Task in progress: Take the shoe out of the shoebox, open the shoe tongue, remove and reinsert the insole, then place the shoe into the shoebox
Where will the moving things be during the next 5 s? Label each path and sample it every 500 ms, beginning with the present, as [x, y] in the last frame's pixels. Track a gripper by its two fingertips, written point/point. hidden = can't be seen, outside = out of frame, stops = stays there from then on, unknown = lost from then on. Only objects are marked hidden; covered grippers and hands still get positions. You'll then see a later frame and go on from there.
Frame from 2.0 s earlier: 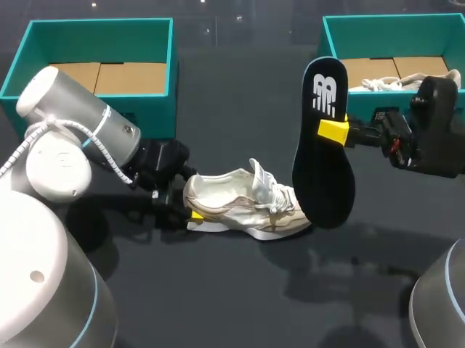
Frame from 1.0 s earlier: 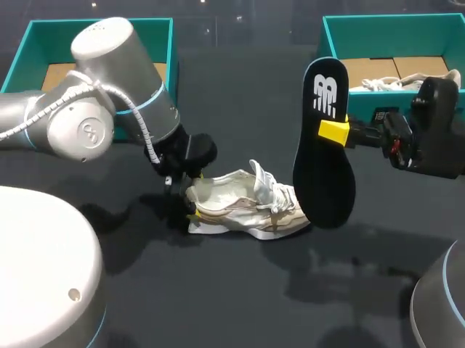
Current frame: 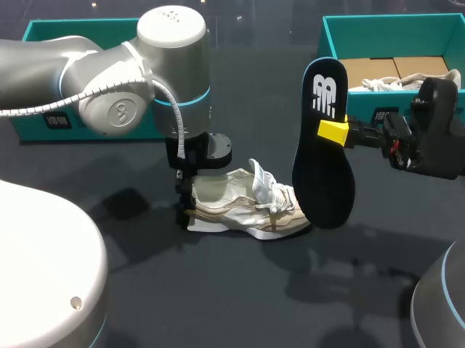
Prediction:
white and beige sneaker: [248, 206] [248, 206] [248, 206] [248, 206] [248, 205] [248, 205] [246, 204] [240, 200] [233, 197] [232, 201] [235, 207]
robot's left gripper: [193, 182]/[191, 212] [194, 170]/[188, 200] [211, 153]/[207, 183] [233, 161]/[230, 191] [237, 173]/[235, 200] [238, 185]/[237, 191] [239, 184]/[239, 185] [237, 175]/[236, 176] [234, 174]/[232, 175] [242, 182]/[240, 182] [244, 188]/[242, 188]

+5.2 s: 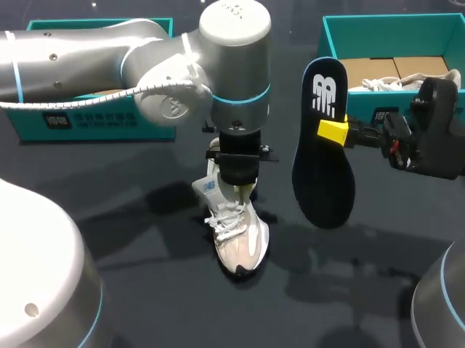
black and blue insole: [323, 146] [323, 146] [323, 146] [323, 146] [323, 146] [323, 146] [323, 146] [326, 143] [330, 124] [325, 101] [315, 94]
robot's left gripper: [244, 188]/[243, 188] [248, 187]/[246, 187] [254, 190]/[253, 190] [267, 180]/[248, 178] [280, 148]/[242, 158] [262, 136]/[228, 152] [259, 101]/[236, 125] [253, 90]/[237, 118] [246, 83]/[240, 115] stops
robot's right gripper: [318, 127]/[318, 126] [318, 127]/[318, 126] [318, 127]/[318, 126] [318, 127]/[318, 126] [318, 127]/[318, 126] [318, 127]/[318, 126] [318, 127]/[318, 126] [318, 127]/[318, 126] [329, 94]/[329, 94] [318, 76]/[318, 76] [308, 66]/[308, 67]

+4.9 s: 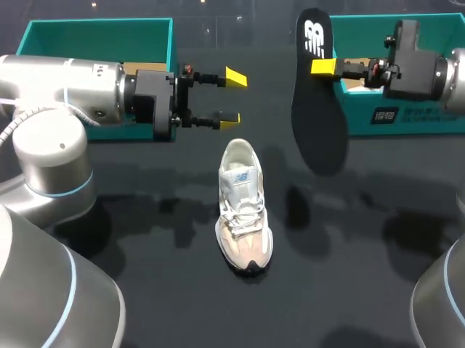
black and blue insole: [318, 94] [304, 91] [294, 88] [283, 94] [276, 95] [271, 96] [260, 95] [249, 94] [240, 91] [234, 81] [236, 72]
robot's left gripper: [245, 85]/[239, 118] [244, 74]/[242, 106] [248, 64]/[246, 97] [258, 66]/[256, 97] [266, 74]/[264, 99] [269, 81]/[267, 93] [271, 89]/[271, 91] [255, 90]/[255, 93] [239, 89]/[239, 91] [228, 81]/[228, 84] [233, 78]/[233, 81]
robot's right gripper: [311, 67]/[311, 68] [294, 63]/[294, 64] [282, 57]/[282, 59] [273, 63]/[273, 64] [264, 64]/[264, 66] [262, 67]/[262, 69] [262, 68]/[262, 70] [279, 59]/[279, 82] [289, 56]/[287, 90] stops

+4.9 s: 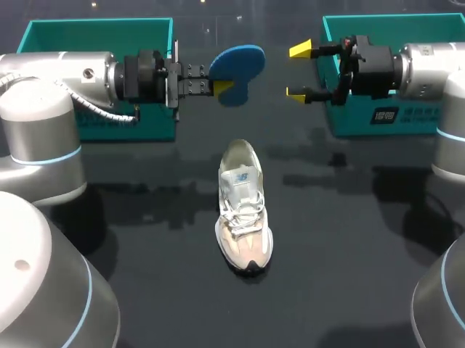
black and blue insole: [236, 73] [233, 69] [233, 66] [233, 83] [233, 100] [238, 110] stops
robot's left gripper: [233, 79]/[233, 81] [231, 75]/[231, 77] [231, 68]/[231, 69] [229, 77]/[229, 77] [231, 89]/[231, 87] [236, 99]/[236, 97] stops
robot's right gripper: [289, 56]/[286, 90] [289, 56]/[286, 90] [289, 56]/[286, 90] [289, 56]/[286, 90] [289, 56]/[286, 90] [287, 58]/[288, 90] [280, 41]/[296, 71] [252, 29]/[284, 57] [212, 48]/[257, 66] [183, 59]/[233, 68] [178, 71]/[230, 72]

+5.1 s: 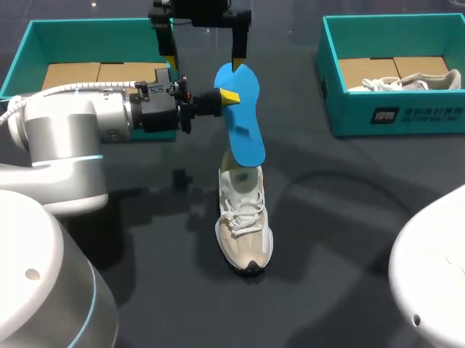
black and blue insole: [240, 113] [240, 113] [240, 113] [240, 113] [240, 113] [237, 108] [227, 96] [217, 84] [212, 76] [209, 71] [209, 73]
robot's left gripper: [238, 100]/[238, 98] [238, 100]/[238, 98] [238, 100]/[238, 98] [238, 100]/[238, 98] [238, 100]/[238, 98] [236, 99]/[236, 98] [219, 87]/[219, 87] [213, 87]/[213, 87] [211, 85]/[211, 86] [211, 85]/[211, 88] [209, 80]/[209, 82]
robot's right gripper: [178, 69]/[229, 70] [203, 66]/[254, 75] [218, 70]/[263, 89] [241, 81]/[279, 105] [253, 93]/[280, 123] [252, 94]/[267, 129] [257, 94]/[267, 130] [261, 90]/[269, 126] stops

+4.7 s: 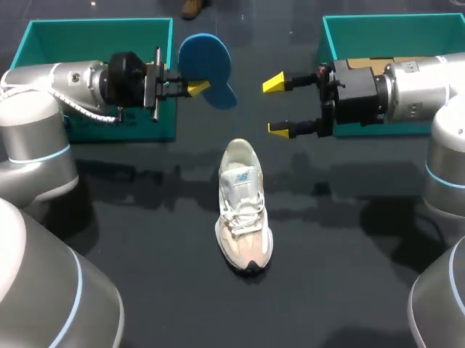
black and blue insole: [208, 70] [210, 76] [211, 82] [216, 88] [218, 91] [215, 89] [219, 87] [224, 92] [230, 92] [233, 94] [235, 95]
robot's left gripper: [209, 79]/[209, 82] [211, 83]/[211, 85] [215, 86]/[215, 89] [217, 91]/[217, 94] [217, 92]/[217, 95] [214, 88]/[214, 91] [218, 85]/[218, 87] [223, 92]/[223, 94] [229, 91]/[229, 93] [233, 92]/[233, 94] [234, 94]/[234, 96]
robot's right gripper: [262, 91]/[267, 126] [263, 90]/[267, 126] [262, 90]/[267, 126] [263, 91]/[267, 126] [262, 91]/[267, 126] [262, 90]/[267, 126] [262, 90]/[267, 126] [260, 89]/[265, 123] [244, 92]/[250, 122] [234, 101]/[236, 116] [232, 109]/[232, 112]

